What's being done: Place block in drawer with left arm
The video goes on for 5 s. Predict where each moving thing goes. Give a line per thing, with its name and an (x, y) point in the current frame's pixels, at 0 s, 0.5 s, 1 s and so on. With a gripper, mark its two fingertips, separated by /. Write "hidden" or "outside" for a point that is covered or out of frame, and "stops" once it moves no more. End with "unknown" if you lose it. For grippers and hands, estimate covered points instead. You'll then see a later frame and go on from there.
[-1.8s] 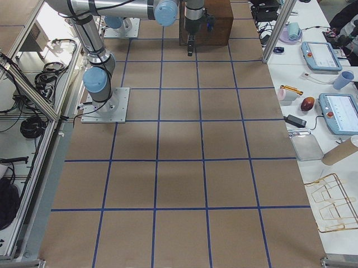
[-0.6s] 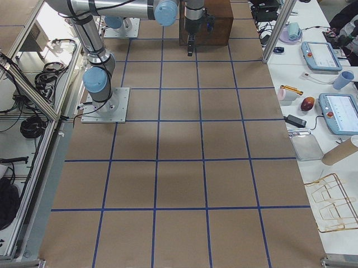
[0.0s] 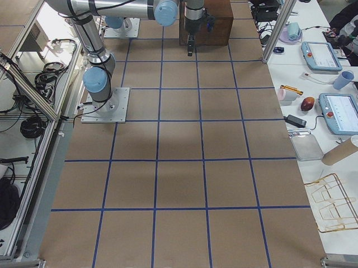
robot's left gripper: outside outside outside outside outside outside (193, 1)/(193, 1) (193, 2)/(194, 2) (193, 3)/(194, 3) (194, 3)/(195, 3) (196, 1)/(197, 2)

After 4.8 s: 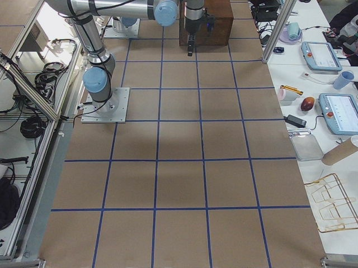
robot's left gripper: (196, 2)/(197, 3) (196, 0)/(197, 2) outside/(197, 1) outside/(197, 1) outside outside outside outside outside stops

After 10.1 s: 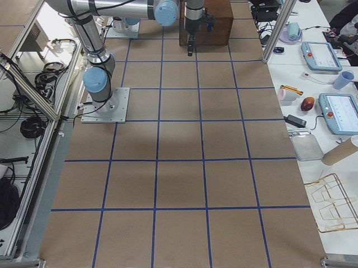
robot's left gripper: outside outside outside outside outside outside outside outside outside outside/(201, 0) outside/(201, 1)

